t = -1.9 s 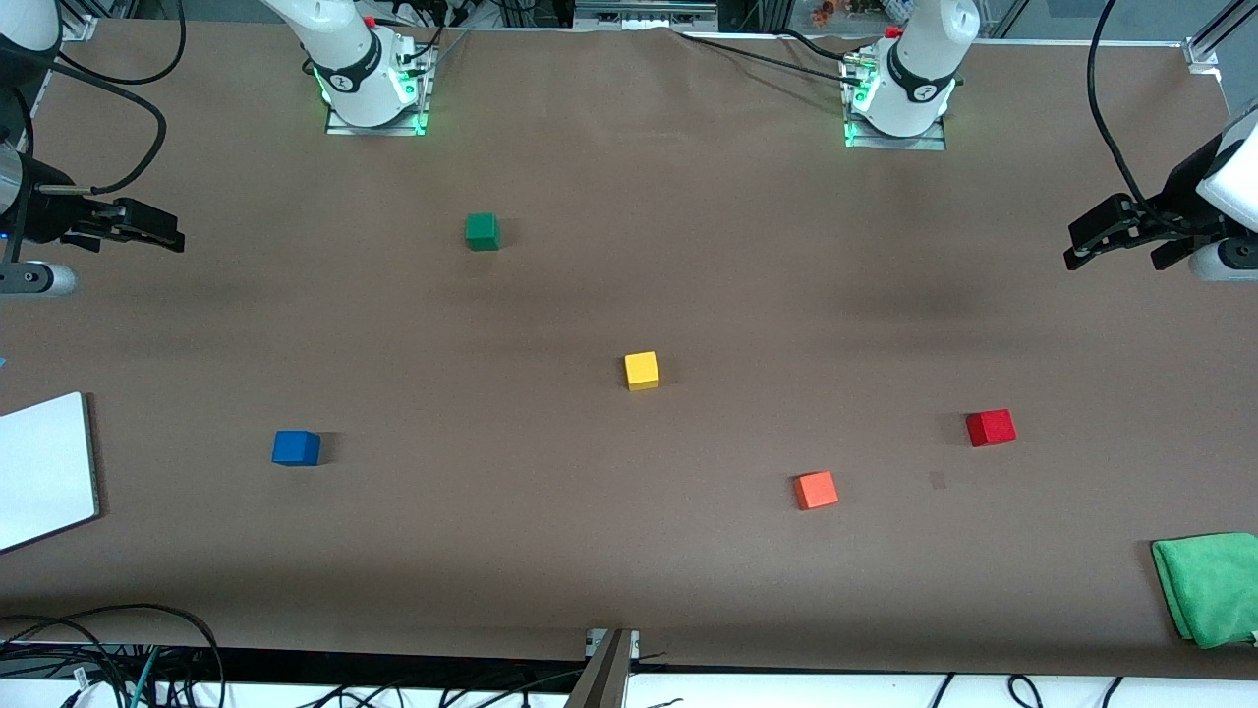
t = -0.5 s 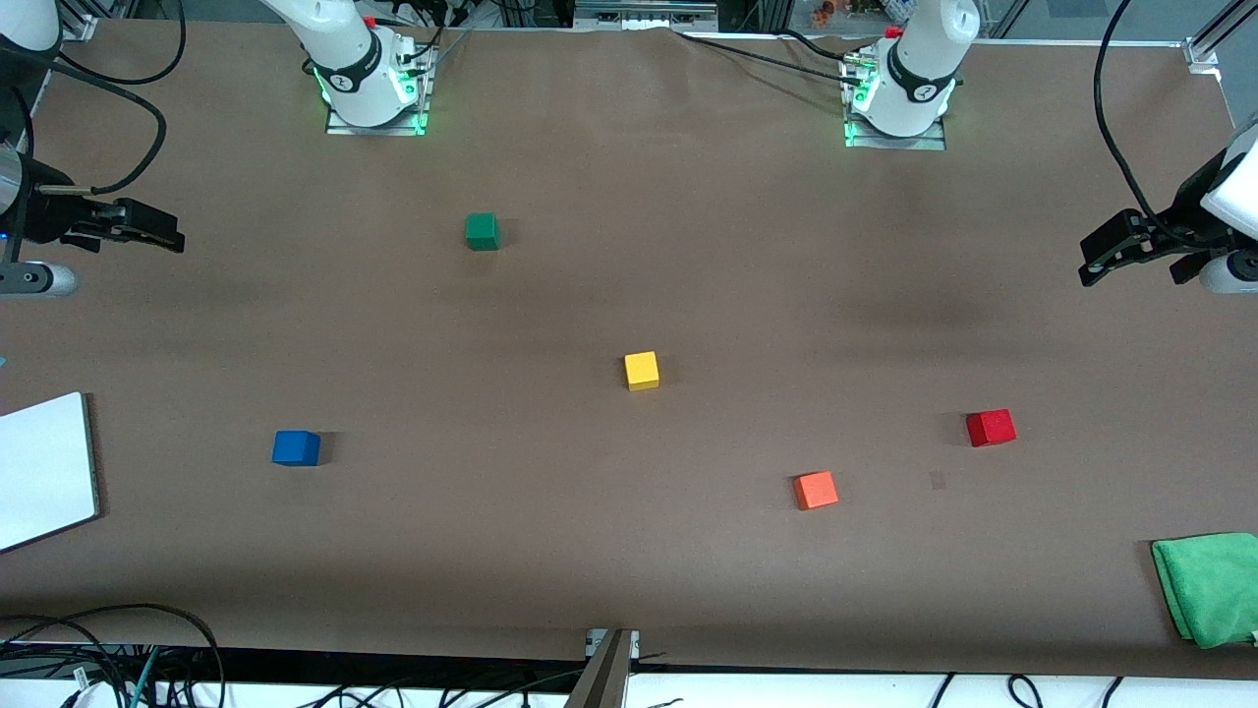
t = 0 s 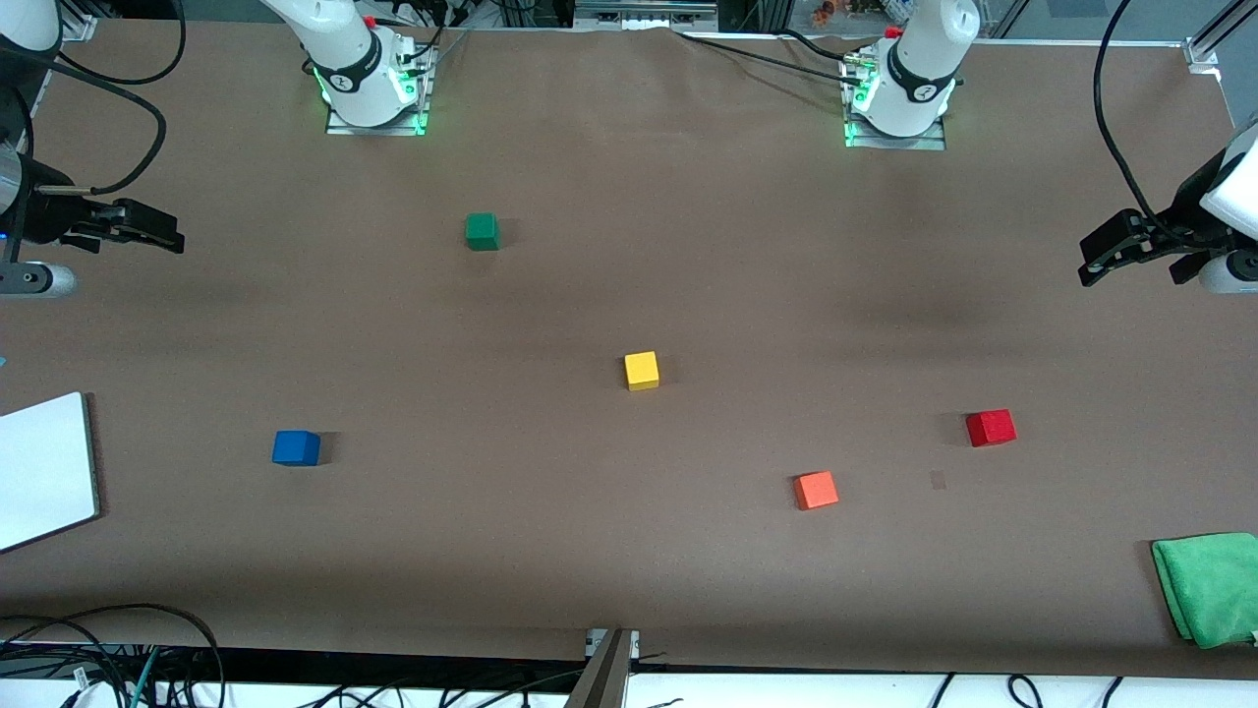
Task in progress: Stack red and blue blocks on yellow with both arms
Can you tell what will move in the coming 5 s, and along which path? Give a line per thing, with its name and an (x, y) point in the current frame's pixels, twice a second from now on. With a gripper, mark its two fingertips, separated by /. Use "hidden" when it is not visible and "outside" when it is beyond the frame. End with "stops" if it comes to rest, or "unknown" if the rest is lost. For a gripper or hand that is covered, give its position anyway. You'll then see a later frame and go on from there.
robot's left gripper: (1085, 278)/(1170, 275) (1085, 278)/(1170, 275) (1085, 278)/(1170, 275) (1084, 277)/(1169, 275) (1084, 277)/(1169, 275) (1083, 277)/(1167, 275) (1083, 276)/(1167, 274) (1078, 276)/(1161, 274) (1068, 311)/(1143, 306) (1045, 355)/(1108, 352) (992, 381)/(1045, 376)

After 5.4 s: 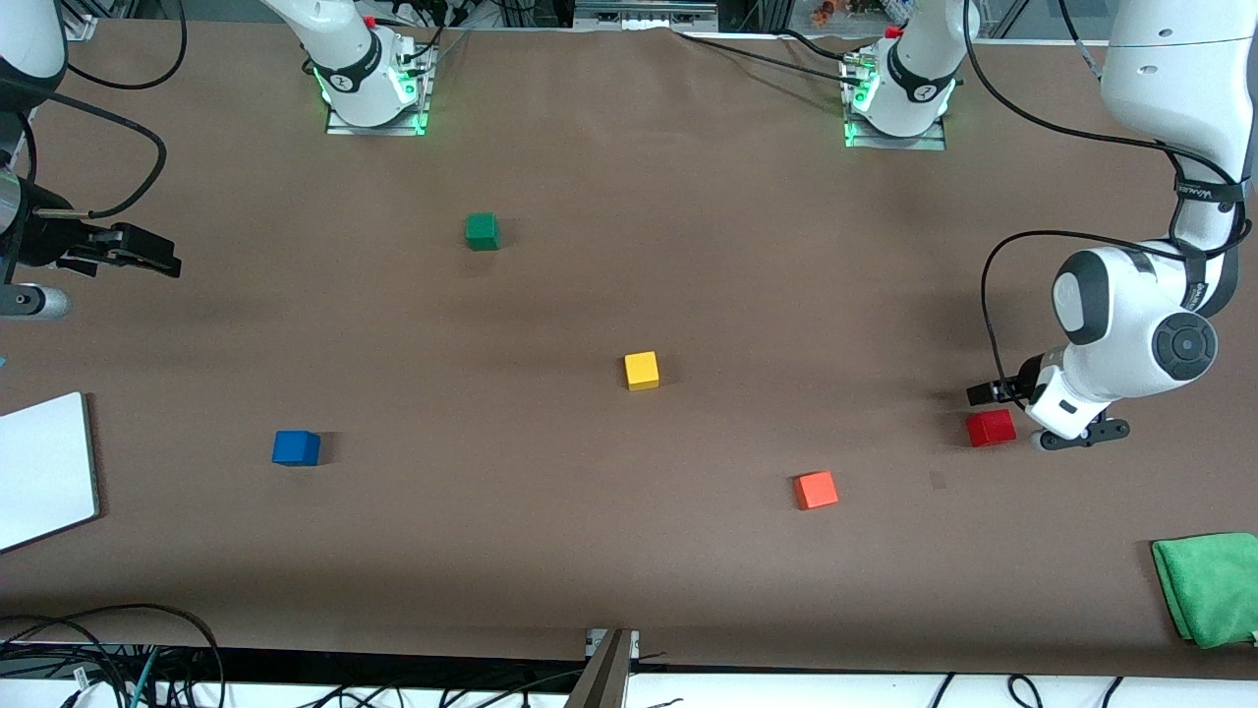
red block: (991, 427) (991, 427) (991, 427) (981, 432) (917, 431) (847, 427) hidden hidden hidden hidden hidden
blue block: (297, 448) (297, 448) (297, 448) (297, 448) (297, 448) (297, 448) (297, 448) (292, 450) (269, 447) (234, 412) (241, 373)
robot's left gripper: (973, 400)/(1024, 390) (961, 423)/(1011, 414) (966, 430)/(1016, 420) (971, 431)/(1001, 426) (923, 440)/(954, 440) (771, 402)/(805, 402) (674, 369)/(707, 365) (627, 367)/(658, 363) stops
robot's right gripper: (97, 268)/(174, 269) (109, 295)/(184, 296) (135, 338)/(205, 340) (182, 403)/(245, 405) (225, 440)/(282, 441) (249, 449)/(303, 450) (258, 443)/(310, 444) (272, 443)/(305, 443) (258, 451)/(290, 452) (216, 405)/(255, 403) (209, 355)/(252, 354)

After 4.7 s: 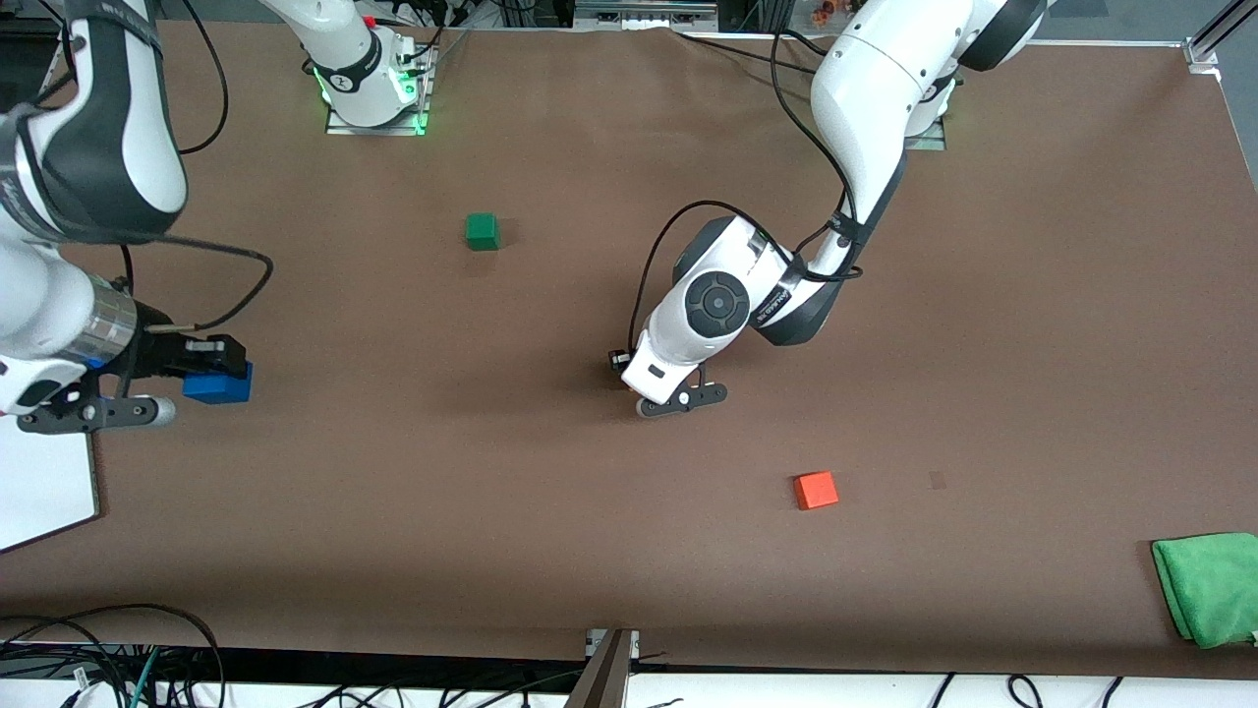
blue block: (218, 382) (261, 366) (298, 356) (356, 348) (464, 343) (585, 340) (629, 348) (635, 354) (641, 360) stops
robot's left gripper: (624, 368)/(654, 362) (625, 367)/(655, 361) (616, 365)/(663, 356) (650, 373)/(704, 358) (815, 386)/(879, 382) (959, 308)/(1031, 305) (980, 257)/(1056, 252) (995, 270)/(1069, 262) (1006, 267)/(1084, 269) (1016, 262)/(1096, 266) (1026, 263)/(1107, 267)
robot's right gripper: (198, 372)/(239, 370) (241, 352)/(284, 349) (265, 349)/(307, 345) (318, 337)/(359, 335) (447, 343)/(486, 341) (579, 336)/(615, 335) (606, 352)/(640, 350) (623, 361)/(656, 359) (626, 360)/(659, 358) (624, 363)/(657, 360) (615, 360)/(663, 356)

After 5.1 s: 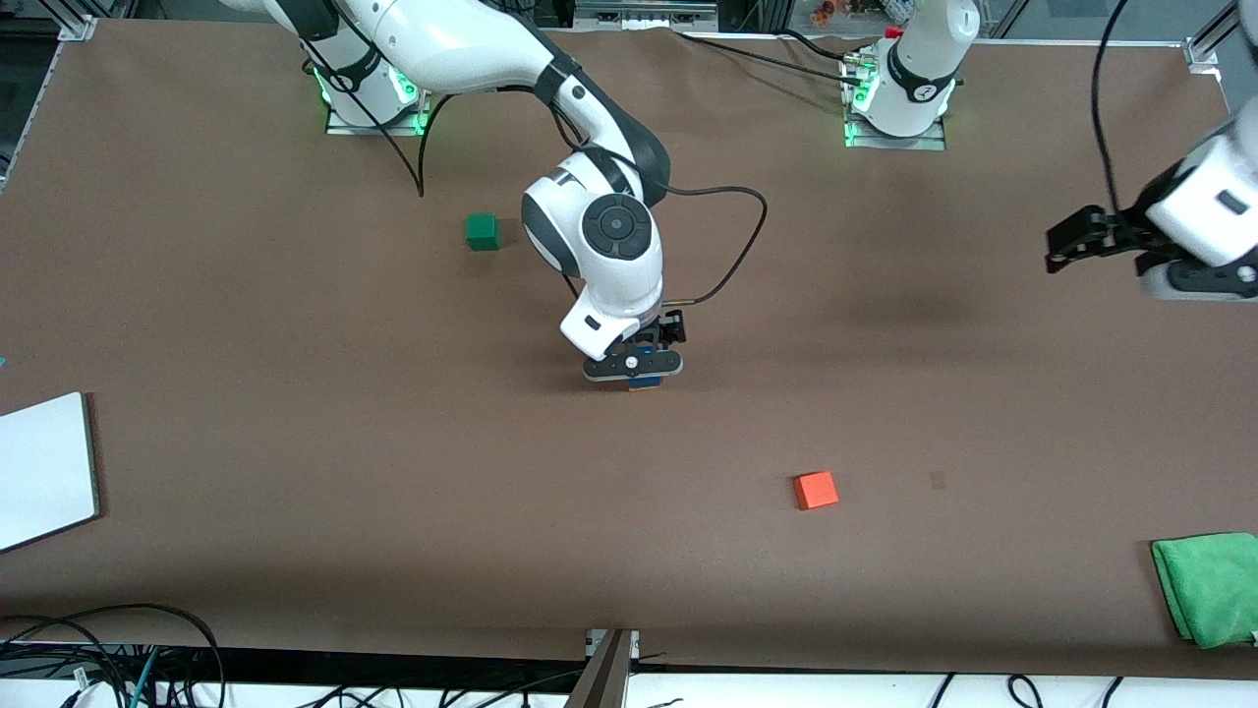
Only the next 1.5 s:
robot's left gripper: (1052, 265)/(1135, 267) (1078, 260)/(1163, 260) stops
robot's right gripper: (603, 351)/(659, 347) (505, 349)/(571, 344) (342, 346)/(416, 340) (177, 316)/(253, 313)

